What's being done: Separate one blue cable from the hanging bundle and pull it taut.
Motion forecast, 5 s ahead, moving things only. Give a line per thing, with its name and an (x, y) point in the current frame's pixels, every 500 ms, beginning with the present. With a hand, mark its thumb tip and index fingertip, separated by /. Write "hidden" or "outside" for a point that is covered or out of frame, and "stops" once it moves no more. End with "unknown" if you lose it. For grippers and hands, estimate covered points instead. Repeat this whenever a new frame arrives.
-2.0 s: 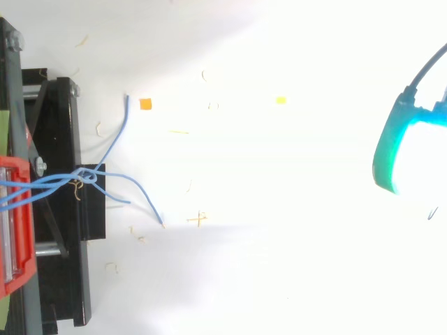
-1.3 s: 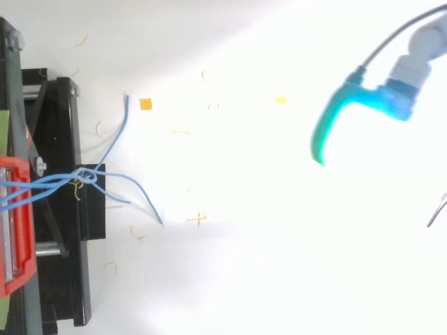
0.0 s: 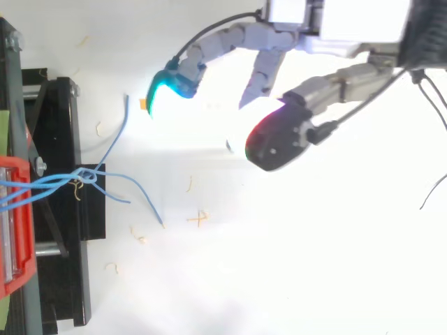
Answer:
blue cable bundle: (81, 176) (81, 176) (81, 176) (81, 180) (81, 186) (81, 192) (83, 191) (84, 190) (90, 188) (90, 186) (88, 184)
five-fingered robot hand: (243, 155)/(166, 133) (184, 157)/(120, 142) (125, 160)/(73, 152) (97, 173)/(56, 171) (89, 195)/(58, 195) (81, 216)/(60, 219) (81, 221)/(64, 223) (83, 217)/(71, 224) (95, 197)/(98, 220) (94, 184)/(107, 222) (83, 170)/(101, 223)

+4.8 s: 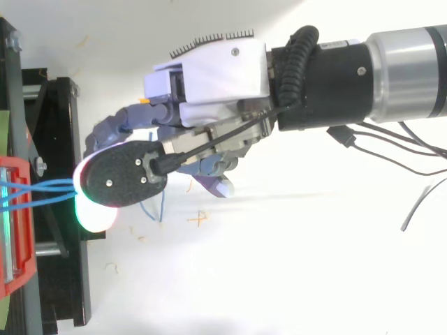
blue cable bundle: (85, 186) (93, 179) (96, 166) (89, 150) (86, 146) (93, 139) (89, 116) (84, 94) (82, 84) (82, 99) (82, 107)
five-fingered robot hand: (81, 184)/(96, 227) (86, 149)/(108, 218) (84, 109)/(110, 203) (75, 109)/(98, 188) (81, 157)/(98, 187) (98, 159)/(112, 179) (77, 105)/(97, 160) (57, 51)/(82, 141) (44, 33)/(73, 130) (53, 79)/(75, 140) (52, 106)/(74, 140)

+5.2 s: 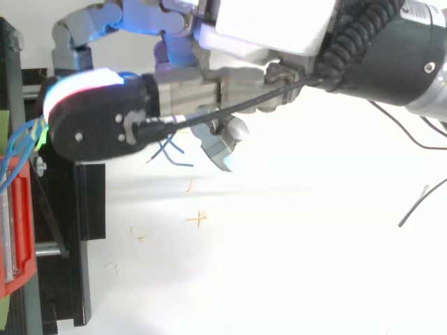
blue cable bundle: (82, 113) (82, 112) (85, 116) (89, 121) (86, 119) (82, 113) (82, 114) (88, 128) (93, 150) (100, 157) (109, 148)
five-fingered robot hand: (50, 127)/(75, 140) (77, 164)/(81, 147) (88, 173)/(90, 151) (105, 176)/(101, 155) (101, 168)/(96, 150) (95, 151)/(88, 135) (96, 144)/(85, 128) (106, 158)/(91, 141) (125, 169)/(99, 150) (142, 166)/(115, 151) (163, 153)/(138, 141)

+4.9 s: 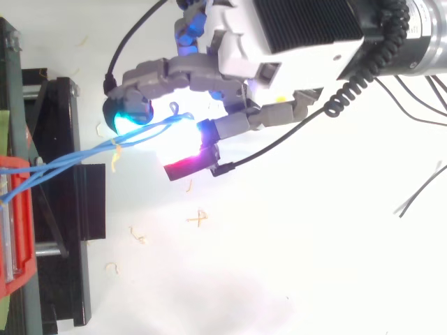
blue cable bundle: (108, 148) (112, 147) (117, 145) (122, 144) (121, 141) (121, 138) (119, 136) (118, 136) (120, 139) (123, 145) (126, 152)
five-fingered robot hand: (161, 154)/(135, 141) (172, 152)/(149, 141) (184, 151)/(163, 140) (196, 149)/(177, 140) (195, 151)/(178, 141) (194, 153)/(180, 143) (194, 161)/(177, 146) (192, 177)/(175, 152) (191, 183)/(179, 156) (196, 177)/(187, 161) (200, 180)/(194, 166)

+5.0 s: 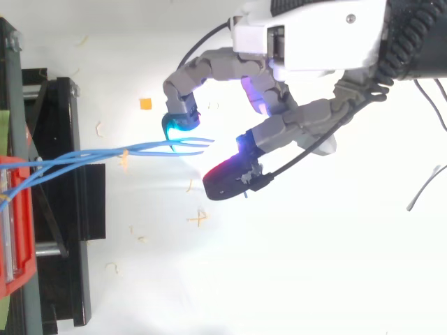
blue cable bundle: (126, 152) (126, 152) (126, 152) (126, 152) (126, 153) (126, 154) (126, 155) (125, 157) (122, 154) (122, 155) (119, 161)
five-fingered robot hand: (200, 180)/(194, 166) (192, 189)/(195, 166) (196, 186)/(194, 166) (199, 201)/(194, 167) (196, 190)/(196, 169) (207, 200)/(196, 169) (186, 190)/(194, 171) (197, 196)/(192, 171) (174, 189)/(189, 171) (176, 191)/(184, 172) (170, 199)/(180, 176)

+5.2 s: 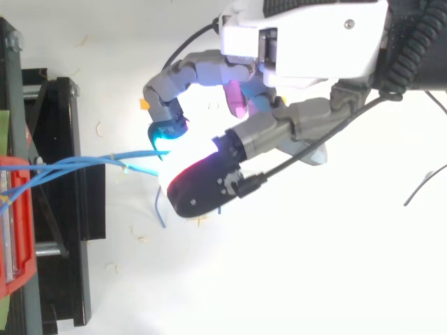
blue cable bundle: (117, 163) (119, 164) (119, 166) (115, 164) (117, 178) (115, 179) (112, 185) (110, 192) (110, 197) (110, 201) (110, 202)
five-fingered robot hand: (168, 202)/(179, 177) (170, 195)/(179, 180) (194, 226)/(183, 183) (159, 205)/(170, 181) (194, 223)/(176, 188) (152, 222)/(175, 191) (153, 241)/(170, 209) (152, 252)/(168, 222) (155, 257)/(168, 227) (156, 260)/(167, 231) (155, 262)/(166, 232)

